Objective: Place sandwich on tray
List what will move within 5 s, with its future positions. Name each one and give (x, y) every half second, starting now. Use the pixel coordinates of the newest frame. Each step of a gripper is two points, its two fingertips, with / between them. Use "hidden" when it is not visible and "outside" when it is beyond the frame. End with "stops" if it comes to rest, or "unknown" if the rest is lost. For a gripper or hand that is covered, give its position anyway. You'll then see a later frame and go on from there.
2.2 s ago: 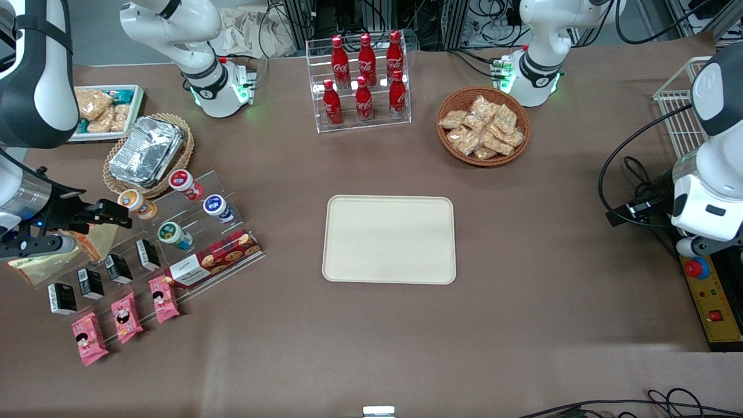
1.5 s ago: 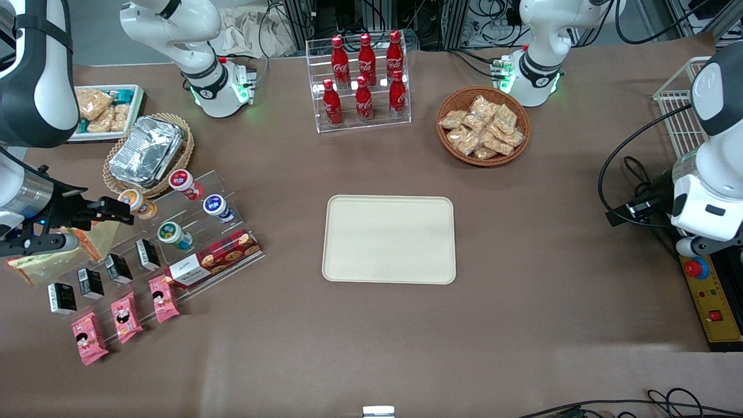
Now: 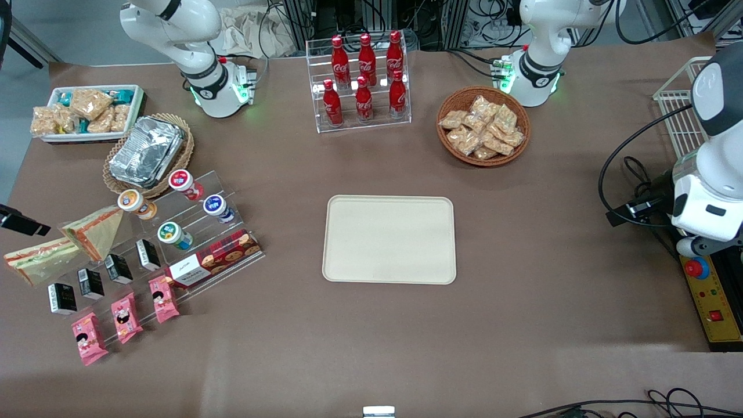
wrapped triangular sandwich: (43, 260) (43, 260) (43, 260) (43, 260) (43, 260) (41, 258) (37, 256) (28, 251) (28, 250) (105, 247) (223, 240)
gripper: (17, 215)/(47, 231) (18, 228)/(43, 249) (13, 233)/(34, 256) (21, 242)/(41, 265) (23, 245)/(42, 269) (24, 249)/(36, 266) (24, 256)/(30, 263) (10, 254)/(14, 259) (6, 255)/(10, 258) (90, 250)/(97, 251) (216, 240)/(223, 239)

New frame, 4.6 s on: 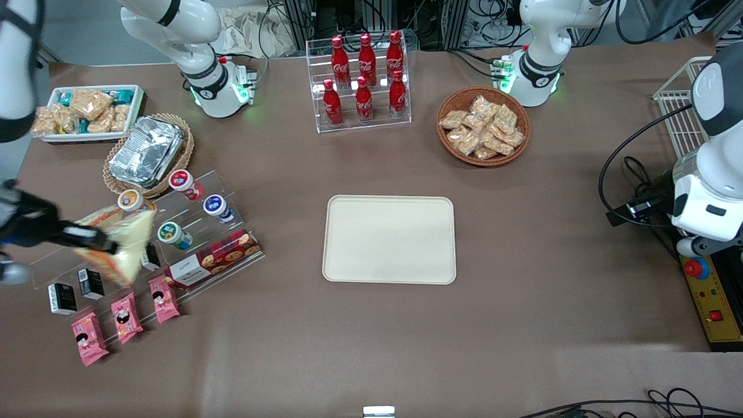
wrapped triangular sandwich: (121, 246) (240, 239) (315, 252) (316, 263) (320, 267) (352, 262) (376, 258) stops
gripper: (111, 249)/(118, 249) (235, 240)/(242, 237) (308, 245)/(315, 242) (317, 257)/(323, 253) (307, 265)/(312, 260) (341, 258)/(344, 252) (382, 254)/(384, 249) (379, 257)/(381, 252) (375, 262)/(382, 247) (358, 273)/(379, 246) (267, 281)/(300, 256)

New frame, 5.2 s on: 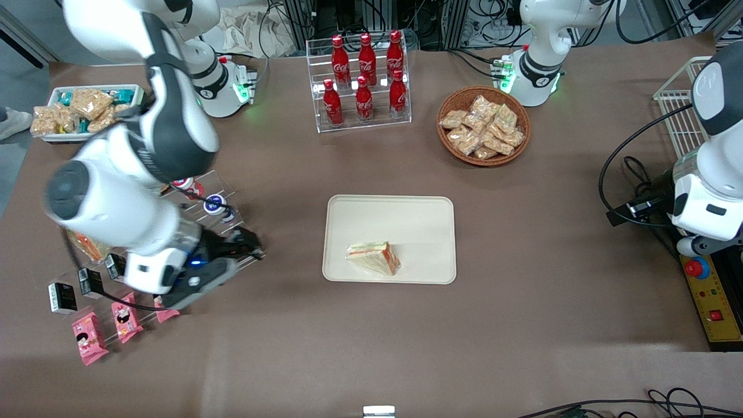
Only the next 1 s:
gripper: (223, 280)/(259, 257) (115, 266)/(155, 250) (66, 230)/(109, 229)

